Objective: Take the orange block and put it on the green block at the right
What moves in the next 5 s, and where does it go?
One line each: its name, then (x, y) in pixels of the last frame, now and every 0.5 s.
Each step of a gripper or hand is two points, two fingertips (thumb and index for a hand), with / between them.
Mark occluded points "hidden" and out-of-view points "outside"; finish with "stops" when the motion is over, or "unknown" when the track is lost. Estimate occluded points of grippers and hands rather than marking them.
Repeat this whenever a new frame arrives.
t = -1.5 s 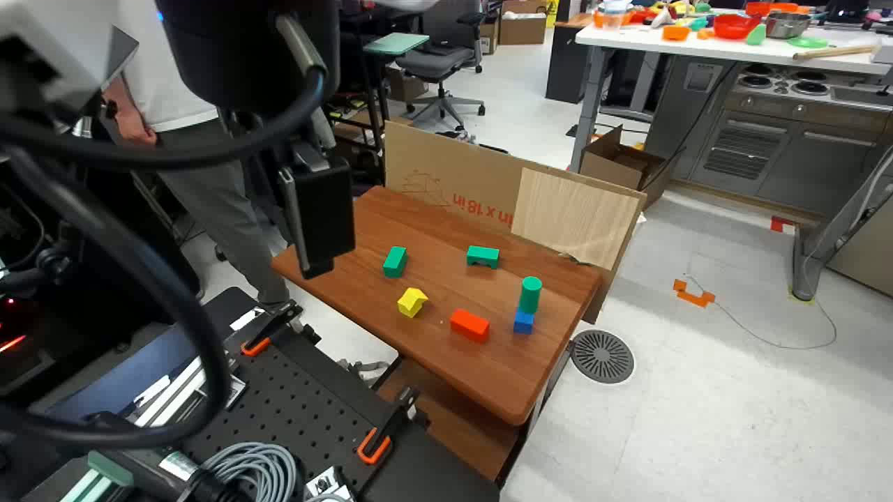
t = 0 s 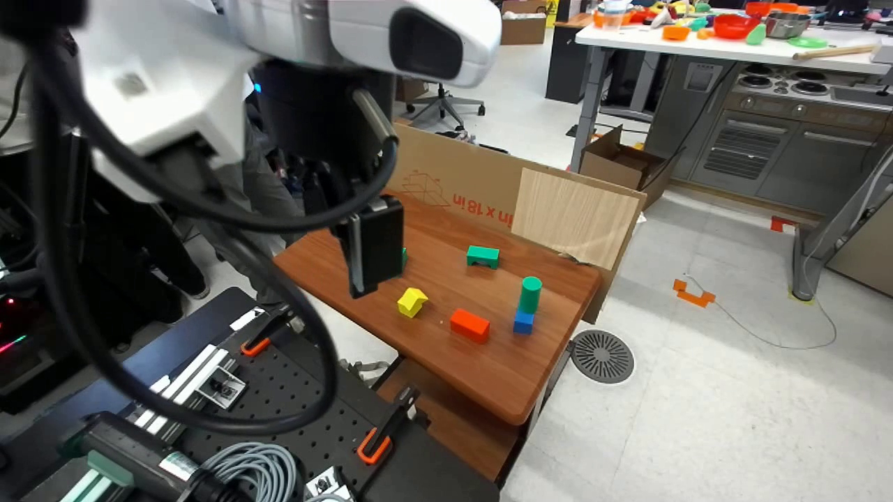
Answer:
orange block: (470, 325) (470, 325) (470, 325) (470, 325) (470, 325) (470, 325) (474, 327) (482, 323) (494, 269) (508, 235) (522, 253)
person's hand: outside (188, 168)/(178, 181) (172, 177)/(161, 191) (135, 169)/(125, 178) (127, 153)/(119, 162) (120, 147)/(112, 157) (141, 142)/(132, 153) (157, 138)/(147, 152) (139, 154)/(128, 165) (130, 160)/(121, 173) (124, 144)/(114, 156)
gripper: (364, 291)/(322, 224) (439, 323)/(393, 273) (485, 331)/(432, 298) (498, 326)/(445, 303) (493, 331)/(445, 310) (494, 333)/(449, 314) (493, 333)/(459, 319) (501, 330)/(471, 315) (509, 281)/(481, 260) (528, 243)/(508, 217) (528, 264)/(520, 238)

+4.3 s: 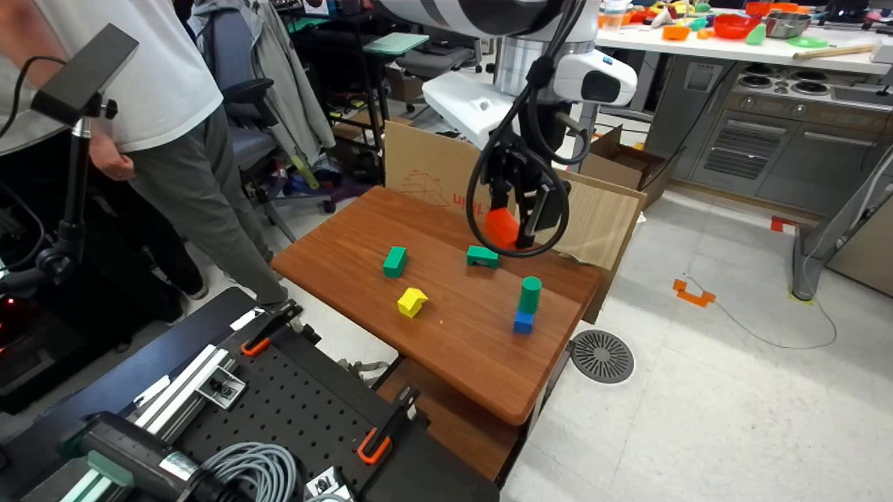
orange block: (504, 229) (518, 247) (532, 265) (539, 273) stops
person's hand: (133, 166)/(123, 179) (126, 149)/(116, 162) (120, 132)/(110, 145) (113, 135)/(106, 147) (111, 144)/(103, 156) (106, 149)/(97, 159) (92, 134)/(82, 144) outside outside outside outside
gripper: (523, 247)/(499, 222) (528, 252)/(516, 226) (538, 281)/(533, 255) (544, 289)/(541, 264) (544, 291)/(541, 267) (544, 290)/(542, 266) (538, 289)/(536, 266) (537, 289)/(535, 257) (534, 250)/(526, 218) (476, 204)/(453, 175) (440, 204)/(413, 178)

